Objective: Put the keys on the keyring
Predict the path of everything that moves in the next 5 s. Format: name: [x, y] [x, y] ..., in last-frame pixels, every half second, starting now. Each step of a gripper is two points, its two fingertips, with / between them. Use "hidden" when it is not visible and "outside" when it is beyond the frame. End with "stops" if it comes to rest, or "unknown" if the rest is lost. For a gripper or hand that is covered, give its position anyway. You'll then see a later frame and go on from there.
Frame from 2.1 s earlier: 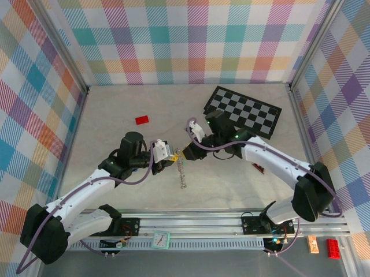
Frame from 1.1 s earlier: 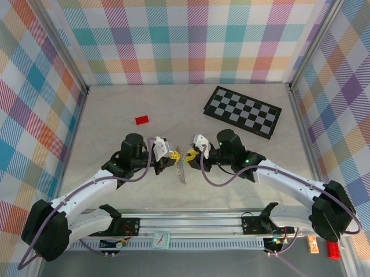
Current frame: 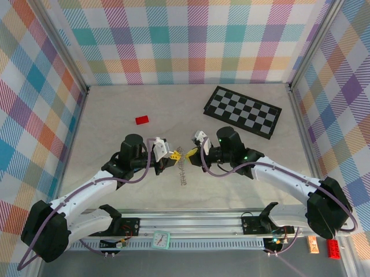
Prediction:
large metal keyring with small rings: [182, 166] [184, 168] [184, 167] [192, 166] [189, 170] [190, 169] [191, 168] [190, 169] [187, 171] stops
key with green tag: [184, 159] [187, 161] [188, 160] [192, 161] [194, 164] [195, 164] [194, 163] [193, 165] [192, 167] [190, 165] [189, 164]
robot's left gripper: [180, 157]/[180, 157] [184, 158]/[184, 158] [186, 157]/[186, 157] [190, 157]/[190, 158] [191, 159]/[191, 159] [191, 160]/[191, 160] [189, 157]/[191, 162] [188, 160]/[189, 161] [187, 162]/[187, 162] [186, 160]/[186, 160] [186, 159]/[186, 159]
robot's right gripper: [187, 157]/[187, 157] [188, 160]/[188, 160] [188, 160]/[189, 158] [196, 157]/[198, 149] [193, 160]/[194, 154] [192, 161]/[193, 157] [193, 161]/[193, 161] [190, 160]/[190, 160] [193, 163]/[194, 156] [191, 161]/[194, 157] [191, 161]/[192, 159]

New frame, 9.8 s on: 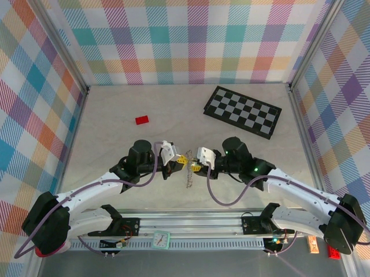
robot's right gripper: [192, 167]/[193, 160] [192, 163]/[193, 160] [191, 164]/[191, 164] [189, 167]/[190, 164] [202, 163]/[204, 155] [198, 163]/[199, 157] [192, 166]/[192, 161] [190, 166]/[190, 165] [190, 163]/[190, 163] [188, 166]/[188, 160] [190, 167]/[191, 161]

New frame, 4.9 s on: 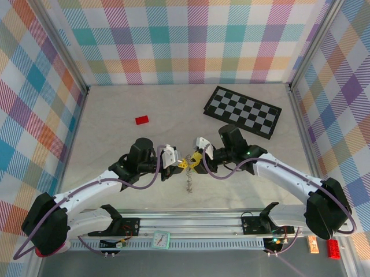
robot's right gripper: [190, 167]/[191, 161] [190, 167]/[191, 160] [194, 172]/[196, 163] [192, 169]/[192, 169] [191, 171]/[191, 170] [196, 170]/[197, 163] [191, 170]/[192, 164] [192, 169]/[192, 163] [189, 167]/[189, 165] stops

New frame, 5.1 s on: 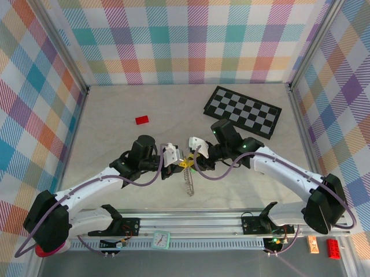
large metal keyring with small rings: [187, 175] [187, 174] [187, 173] [187, 173] [187, 173] [186, 171] [187, 171] [188, 171] [190, 172] [189, 172] [191, 168]
robot's right gripper: [188, 165]/[189, 160] [192, 164]/[194, 158] [189, 159]/[192, 156] [190, 164]/[192, 162] [191, 162]/[191, 162] [192, 163]/[192, 163] [196, 159]/[200, 156] [195, 167]/[196, 159] [192, 164]/[192, 159] [191, 162]/[191, 162] [189, 161]/[189, 161]

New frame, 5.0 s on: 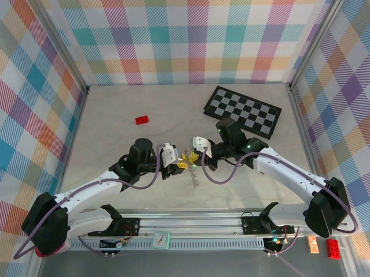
large metal keyring with small rings: [191, 168] [189, 172] stops
robot's right gripper: [189, 161]/[189, 161] [190, 165]/[190, 165] [190, 167]/[190, 159] [195, 171]/[196, 165] [191, 168]/[192, 164] [191, 168]/[191, 168] [191, 167]/[191, 166] [191, 168]/[191, 162] [197, 173]/[198, 166] [191, 172]/[192, 165] [189, 171]/[189, 166]

